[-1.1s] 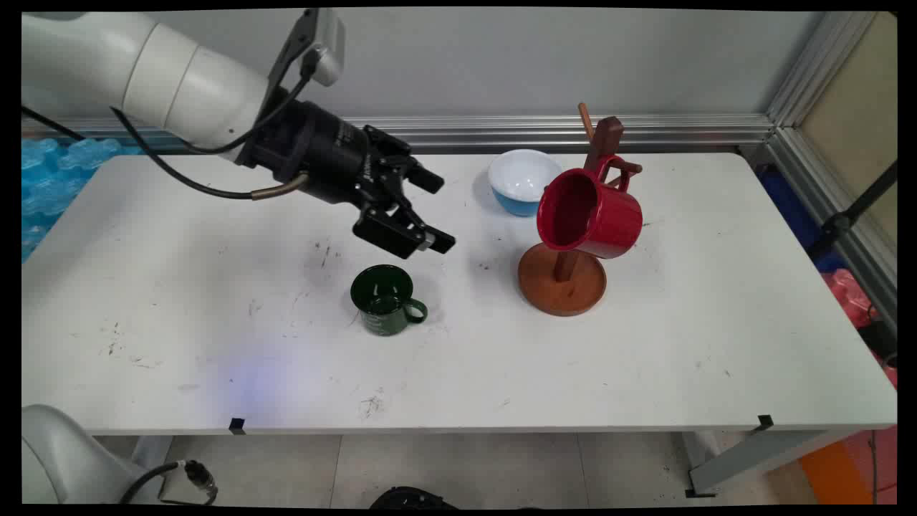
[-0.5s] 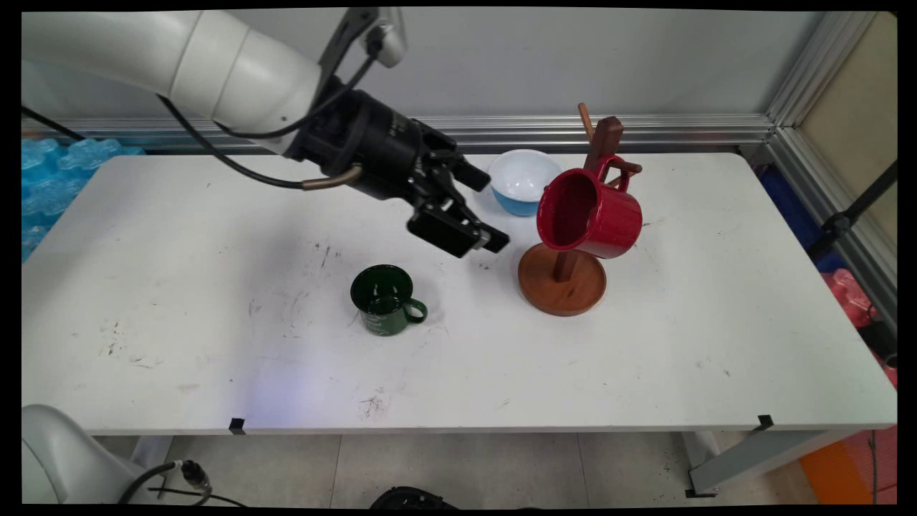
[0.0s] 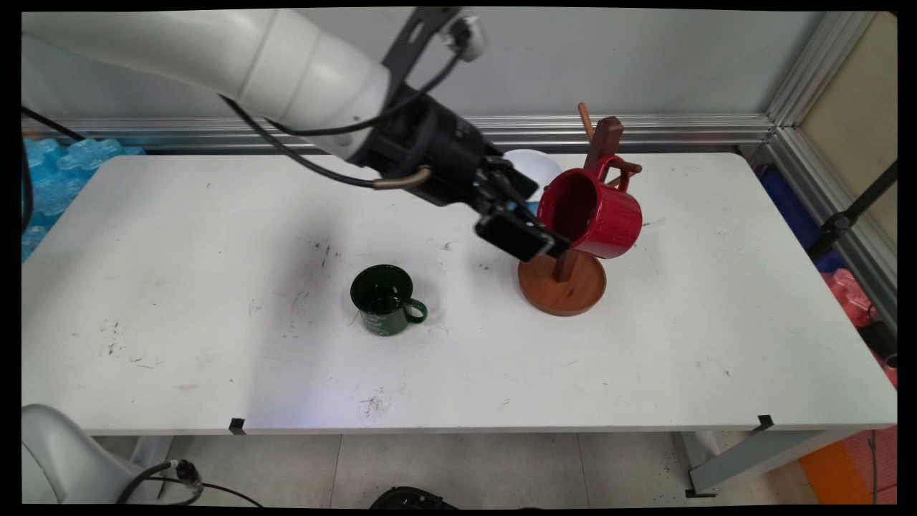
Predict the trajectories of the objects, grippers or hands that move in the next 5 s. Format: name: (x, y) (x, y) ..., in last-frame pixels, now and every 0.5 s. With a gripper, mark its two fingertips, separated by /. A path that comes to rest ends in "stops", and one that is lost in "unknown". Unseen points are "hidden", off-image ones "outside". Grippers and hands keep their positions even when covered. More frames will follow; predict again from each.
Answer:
red mug: (590, 211) (590, 211) (590, 211) (590, 211) (593, 212) (600, 217) (599, 215) (605, 203) (614, 202) (608, 210) (599, 218)
black robot gripper: (565, 249)/(533, 189) (607, 261)/(570, 200) (641, 269)/(600, 206) (655, 266)/(614, 204) (648, 259)/(616, 211) (629, 251)/(616, 233) (622, 248)/(614, 237) (628, 236)/(619, 225) (636, 236)/(628, 225) (630, 245)/(621, 233) (621, 256)/(613, 243)

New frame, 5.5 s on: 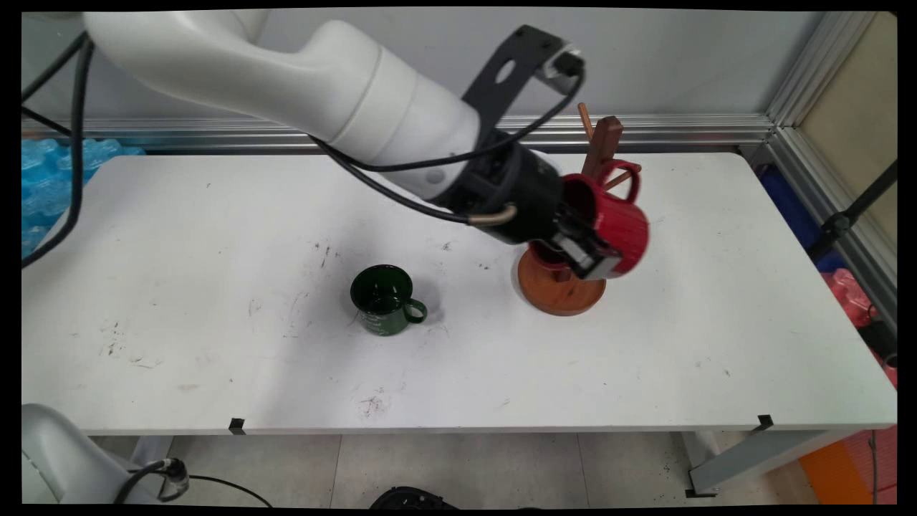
red mug: (592, 226) (528, 206) (474, 180) (436, 155) (419, 155) (411, 172) (397, 192) (383, 212) (374, 226) (375, 231) (375, 236)
black robot gripper: (613, 265)/(605, 252) (543, 242)/(538, 231) (488, 213)/(484, 203) (448, 185)/(445, 175) (427, 183)/(426, 173) (414, 200)/(414, 190) (398, 220)/(398, 210) (382, 239)/(382, 229) (373, 253)/(373, 243) (374, 260)/(374, 250) (375, 266)/(375, 256)

